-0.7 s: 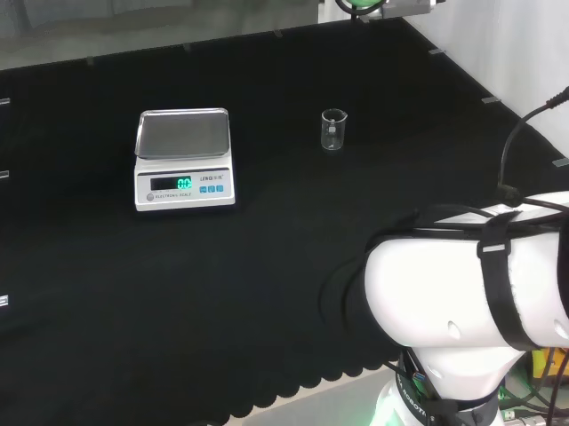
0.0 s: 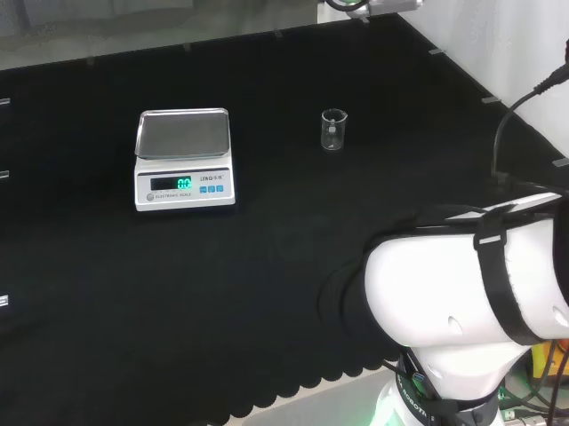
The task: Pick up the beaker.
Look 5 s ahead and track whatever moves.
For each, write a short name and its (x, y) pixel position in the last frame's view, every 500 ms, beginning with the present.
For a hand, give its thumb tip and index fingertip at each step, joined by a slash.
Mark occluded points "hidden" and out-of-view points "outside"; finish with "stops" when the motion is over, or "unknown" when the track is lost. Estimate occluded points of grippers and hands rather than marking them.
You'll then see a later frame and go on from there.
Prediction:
five-fingered robot hand: outside outside outside outside outside (324, 22)/(374, 29) (321, 43)/(368, 49) (318, 63)/(361, 69) (313, 81)/(354, 87) (308, 97)/(348, 103) (307, 108)/(344, 113)

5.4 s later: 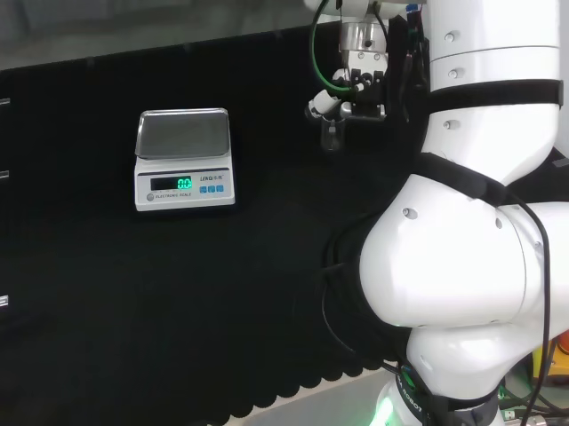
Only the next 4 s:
small glass beaker: (333, 130) (333, 130) (333, 130) (333, 130) (332, 132) (331, 130) (324, 122) (314, 109) (307, 99)
five-fingered robot hand: (309, 116)/(345, 120) (311, 124)/(347, 127) (311, 134)/(340, 132) (320, 137)/(337, 130) (317, 136)/(334, 130) (314, 132)/(333, 127) (307, 124)/(328, 118) (296, 111)/(317, 104) (288, 100)/(309, 93)

